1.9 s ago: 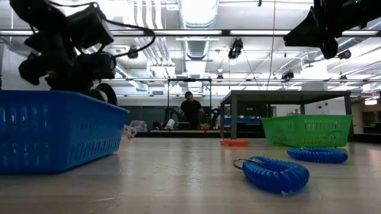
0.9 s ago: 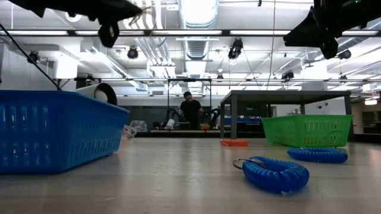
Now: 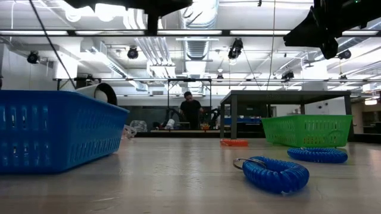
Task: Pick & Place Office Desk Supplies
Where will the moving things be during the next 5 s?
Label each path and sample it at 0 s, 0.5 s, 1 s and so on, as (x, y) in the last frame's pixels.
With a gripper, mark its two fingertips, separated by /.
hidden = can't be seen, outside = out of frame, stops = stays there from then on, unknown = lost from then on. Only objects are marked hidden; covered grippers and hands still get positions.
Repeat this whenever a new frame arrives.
large yellow rubber band: (193, 13) (206, 19) (209, 29) (210, 30) stops
robot's left gripper: (193, 1)/(193, 0) (203, 9)/(203, 9) (207, 18)/(207, 18) stops
robot's right gripper: (283, 40)/(285, 44) (283, 41)/(284, 44) (283, 40)/(285, 44) (282, 40)/(283, 44) (263, 16)/(263, 19) (245, 21)/(245, 24) (226, 25)/(227, 28) (206, 11)/(208, 14) (209, 9)/(210, 12) (209, 7)/(211, 14) outside/(225, 3)

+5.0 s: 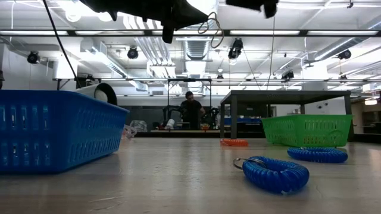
large yellow rubber band: (212, 30) (211, 30) (210, 31) (208, 31) (210, 31) (213, 33) (216, 43) (242, 54) (275, 58) (298, 88) (299, 101)
robot's left gripper: (207, 18)/(208, 18) (207, 19)/(207, 18) (207, 20)/(207, 19) (207, 20)/(207, 19) (207, 19)/(207, 19) (206, 22)/(208, 16) (202, 31)/(208, 17) (202, 31)/(208, 17) (192, 39)/(201, 28) (192, 40)/(201, 30) (191, 43)/(200, 34)
robot's right gripper: outside/(225, 3) (222, 23)/(225, 27) (204, 35)/(210, 37) (205, 36)/(207, 36) (209, 35)/(209, 35) (214, 34)/(214, 34) (214, 34)/(214, 34) (251, 36)/(251, 36) (281, 35)/(281, 35) (302, 81)/(302, 81) (295, 94)/(295, 94)

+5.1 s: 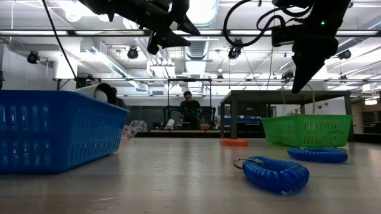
large yellow rubber band: (298, 103) (301, 102) (297, 102) (297, 102) (296, 105) (296, 113) (296, 121) (305, 136) stops
robot's left gripper: (191, 43)/(200, 34) (191, 44)/(200, 34) (187, 54)/(196, 47) (185, 58)/(194, 51) (184, 60)/(193, 53) stops
robot's right gripper: (293, 93)/(293, 93) (293, 92)/(293, 92) (293, 92)/(293, 92) (293, 91)/(293, 91) (291, 100)/(291, 100) (296, 111)/(296, 111) (297, 121)/(297, 121) (293, 121)/(293, 119) (290, 120)/(291, 118) (292, 75)/(293, 77) (276, 24)/(278, 30)

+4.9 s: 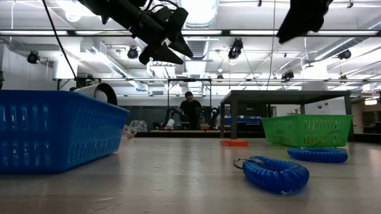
robot's left gripper: (183, 62)/(192, 56) (183, 62)/(192, 56) (183, 62)/(192, 56) (186, 61)/(194, 53) (185, 52)/(193, 45) (173, 39)/(180, 28) (143, 53)/(148, 41) (106, 63)/(110, 47) (95, 64)/(100, 45) (74, 90)/(80, 74) (94, 88)/(97, 75)
robot's right gripper: (277, 37)/(279, 42) (283, 3)/(283, 13) outside/(281, 2) outside outside outside outside stops

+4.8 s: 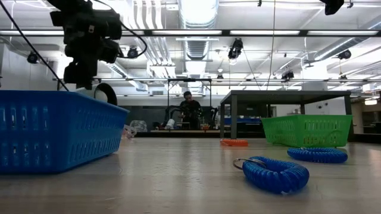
robot's left gripper: (89, 89)/(93, 76) (86, 85)/(86, 69) (70, 92)/(73, 81) (40, 116)/(45, 106) (36, 124)/(41, 116) (23, 132)/(32, 125) (29, 132)/(36, 126) (37, 126)/(44, 120) (40, 135)/(46, 130) (33, 137)/(40, 133) (33, 136)/(42, 128)

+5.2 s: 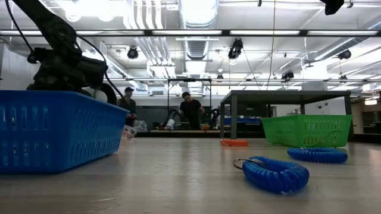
yellow and green crayon box: hidden hidden hidden hidden hidden hidden (112, 107) (110, 78) (109, 49) (104, 45) (86, 57)
robot's left gripper: (30, 136)/(39, 126) (26, 138)/(32, 131) (31, 135)/(31, 134) (57, 127)/(57, 127) (109, 113)/(109, 113) (123, 105)/(123, 105) (131, 89)/(131, 89) (129, 47)/(129, 47) (124, 15)/(124, 15) (120, 5)/(120, 5) (113, 11)/(113, 11)

